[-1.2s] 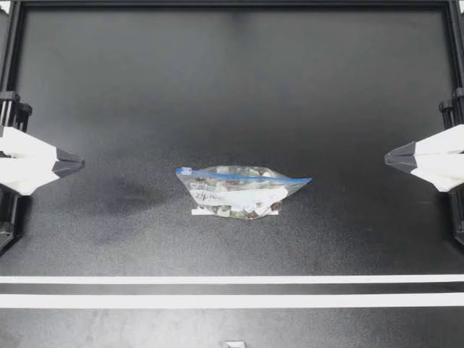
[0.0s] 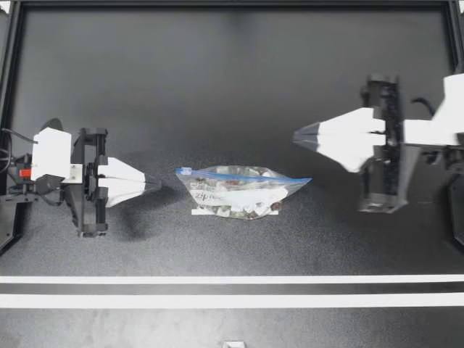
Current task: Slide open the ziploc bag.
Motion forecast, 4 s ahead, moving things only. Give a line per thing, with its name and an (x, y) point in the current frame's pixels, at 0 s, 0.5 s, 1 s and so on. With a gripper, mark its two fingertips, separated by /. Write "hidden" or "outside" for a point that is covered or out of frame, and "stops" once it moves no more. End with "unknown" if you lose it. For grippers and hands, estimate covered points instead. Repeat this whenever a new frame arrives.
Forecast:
clear ziploc bag with blue zipper: (240, 191) (240, 191) (240, 191) (240, 191) (240, 191) (240, 192) (239, 193) (235, 192) (228, 190)
robot's left gripper: (147, 177)/(147, 177) (154, 155)/(157, 189) (168, 152)/(172, 185) (170, 166)/(171, 173) (170, 169)/(171, 170) (169, 170)/(170, 171) (168, 170)/(169, 171) (163, 170)/(163, 172) (154, 169)/(154, 171)
robot's right gripper: (311, 139)/(311, 134) (229, 163)/(231, 122) (188, 182)/(190, 140) (192, 193)/(194, 153) (193, 194)/(195, 155) (193, 187)/(194, 173) (211, 183)/(211, 174) (253, 180)/(253, 171) (287, 178)/(285, 169)

